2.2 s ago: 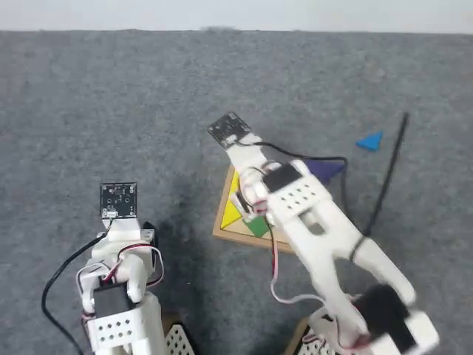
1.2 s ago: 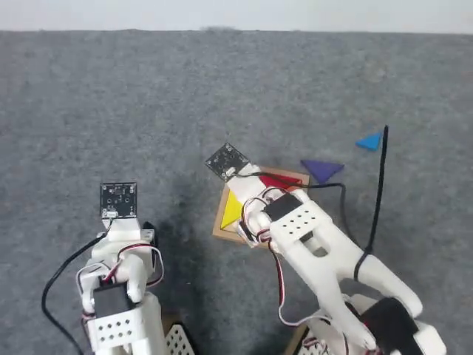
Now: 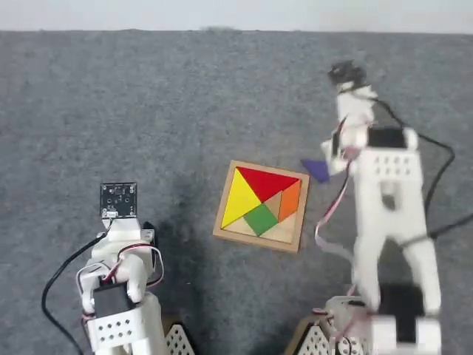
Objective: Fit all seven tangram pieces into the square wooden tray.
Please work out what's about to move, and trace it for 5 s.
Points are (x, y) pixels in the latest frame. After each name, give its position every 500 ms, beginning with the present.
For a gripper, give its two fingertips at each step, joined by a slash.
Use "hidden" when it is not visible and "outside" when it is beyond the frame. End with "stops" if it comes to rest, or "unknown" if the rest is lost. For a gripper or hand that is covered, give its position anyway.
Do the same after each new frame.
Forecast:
small blue triangle: hidden (372, 141) (372, 141) (372, 141) (374, 140) (373, 142) (371, 145) (362, 155) (339, 176) (310, 200) (281, 224)
right gripper: (340, 164)/(355, 163) (362, 135)/(379, 141) (362, 138)/(379, 145) (364, 137)/(381, 144) (373, 130)/(390, 135) (368, 133)/(385, 136) (363, 140)/(379, 142) (353, 153)/(369, 154) (330, 175)/(345, 172) (302, 200)/(315, 194) (274, 225)/(285, 215)

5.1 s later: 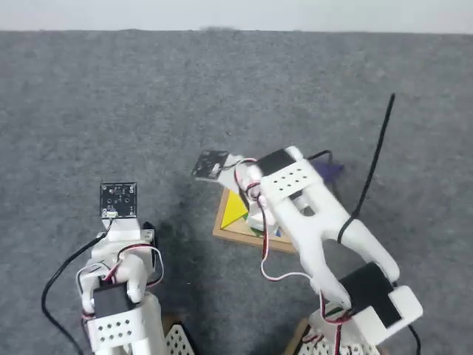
small blue triangle: (275, 229) hidden hidden hidden hidden hidden (239, 228) stops
right gripper: (268, 230)/(279, 219) (257, 231)/(265, 219) (247, 233)/(252, 220) (251, 226)/(255, 212) (278, 207)/(284, 192) (305, 189)/(312, 172) (320, 177)/(329, 160) (317, 174)/(329, 159) (310, 165)/(330, 157) (310, 167)/(330, 160) (310, 169)/(330, 162)

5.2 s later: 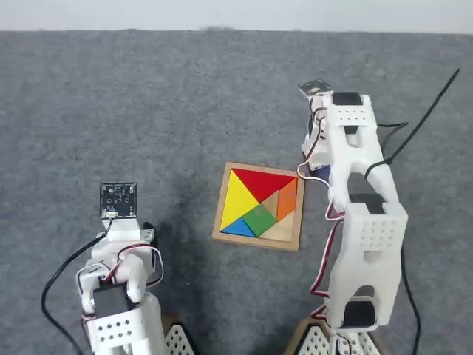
purple triangle: (323, 172) (306, 205) hidden hidden hidden hidden (280, 231) stops
right gripper: (310, 169)/(330, 163) (293, 204)/(311, 196) (275, 220)/(288, 207) (287, 237)/(283, 220) (284, 231)/(285, 214) (280, 224)/(286, 208) (279, 208)/(293, 194) (312, 245)/(324, 236) (338, 258)/(349, 253) (348, 257)/(359, 253) (349, 257)/(361, 254)

